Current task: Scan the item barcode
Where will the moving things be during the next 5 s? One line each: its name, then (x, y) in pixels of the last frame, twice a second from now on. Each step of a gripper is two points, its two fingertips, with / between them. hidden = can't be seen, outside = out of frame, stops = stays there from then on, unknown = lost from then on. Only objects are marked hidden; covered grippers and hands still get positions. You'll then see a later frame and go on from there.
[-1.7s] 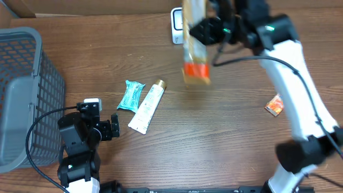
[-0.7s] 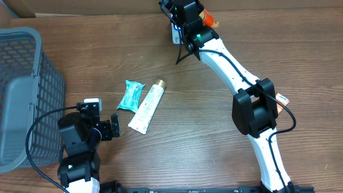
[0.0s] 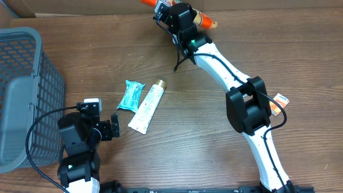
spaghetti pack with orange ends: (180, 11) (204, 21) (228, 30) (249, 57) (264, 80) (271, 88) stops
robot's right gripper: (181, 13)/(182, 10) (179, 19)/(181, 16) (201, 21)/(204, 18) (255, 60)/(259, 61) (260, 83)/(262, 85) (265, 80)/(280, 91) (258, 62)/(275, 73) (177, 73)/(192, 78) (152, 88)/(166, 91) (147, 99)/(161, 102) (147, 107)/(148, 108)

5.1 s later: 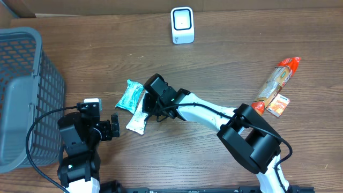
white tube with gold cap: (144, 108) (168, 107) (191, 106) (200, 107) (199, 107) (199, 94) (200, 84) (202, 75) (203, 63) (200, 35) (196, 14)
robot's right gripper: (147, 108)/(147, 108) (175, 117)/(175, 117) (199, 105)/(204, 104) (196, 114)/(204, 112) (198, 116)/(200, 115) (196, 103)/(198, 103) (197, 98)/(198, 97) (196, 97)/(198, 97) (201, 55)/(203, 55) (202, 24)/(203, 23) (203, 21)/(204, 20)

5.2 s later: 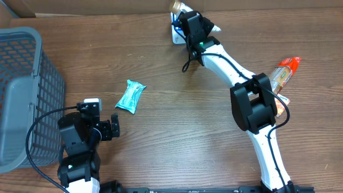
spaghetti pack with orange ends: (272, 90) (272, 90) (272, 90) (272, 90) (272, 90) (272, 90) (279, 96) (281, 100) stops
white tube with gold cap: (196, 18) (196, 18) (208, 26) (229, 39) (247, 56) (254, 90) (257, 94) stops
small orange packet: (277, 105) (277, 105) (277, 105) (277, 105) (277, 105) (277, 105) (287, 110) (294, 115) (294, 115) hidden hidden
robot's right gripper: (205, 26)/(205, 25) (205, 27)/(205, 26) (205, 32)/(206, 31) (215, 34)/(217, 33) (235, 69)/(236, 69) (250, 94)/(251, 95) (248, 96)/(262, 105) (254, 71)/(271, 79) (217, 77)/(238, 80) (205, 75)/(227, 77) (187, 63)/(210, 64)

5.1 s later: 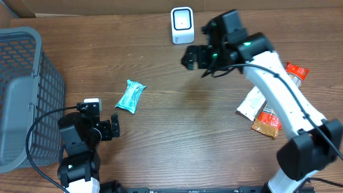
teal packet: (131, 96) (131, 96) (131, 96) (131, 96) (131, 98) (147, 100) (172, 101) (172, 102) (168, 102) (169, 101) (171, 101)
robot's right gripper: (179, 64)/(202, 64) (147, 75)/(166, 73) (136, 87)/(149, 82) (136, 85)/(147, 83) (144, 92)/(144, 92) (172, 91)/(172, 91) (184, 103)/(191, 104) (159, 97)/(171, 96) (151, 116)/(164, 114) (186, 107)/(200, 107) (181, 93)/(195, 96)

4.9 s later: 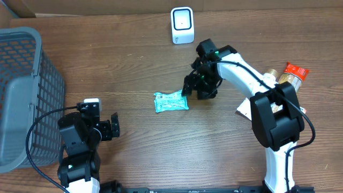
teal packet: (171, 101) (171, 101) (172, 96) (174, 90) (194, 77) (195, 74) (191, 8) (190, 5) (190, 7) (191, 8) (192, 10)
robot's right gripper: (183, 95)/(197, 97) (175, 99)/(186, 102) (175, 103)/(176, 103) (182, 92)/(182, 92) (202, 81)/(202, 81) (202, 78)/(202, 78) (201, 11)/(202, 11) (195, 5)/(195, 5) (197, 11)/(197, 11) (196, 14)/(196, 14) (198, 15)/(198, 15)

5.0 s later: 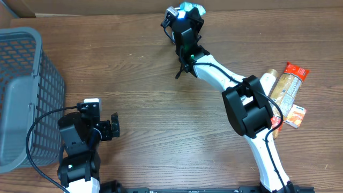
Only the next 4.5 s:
teal packet: (192, 10) (204, 10) (270, 61) (274, 94) stops
robot's right gripper: (198, 15)/(198, 15) (227, 19)/(227, 19) (280, 70)/(280, 70) (276, 90)/(292, 103) (264, 88)/(288, 101) (247, 94)/(275, 94) (246, 93)/(275, 94) (246, 99)/(276, 93) (250, 105)/(283, 96) (248, 108)/(278, 102)

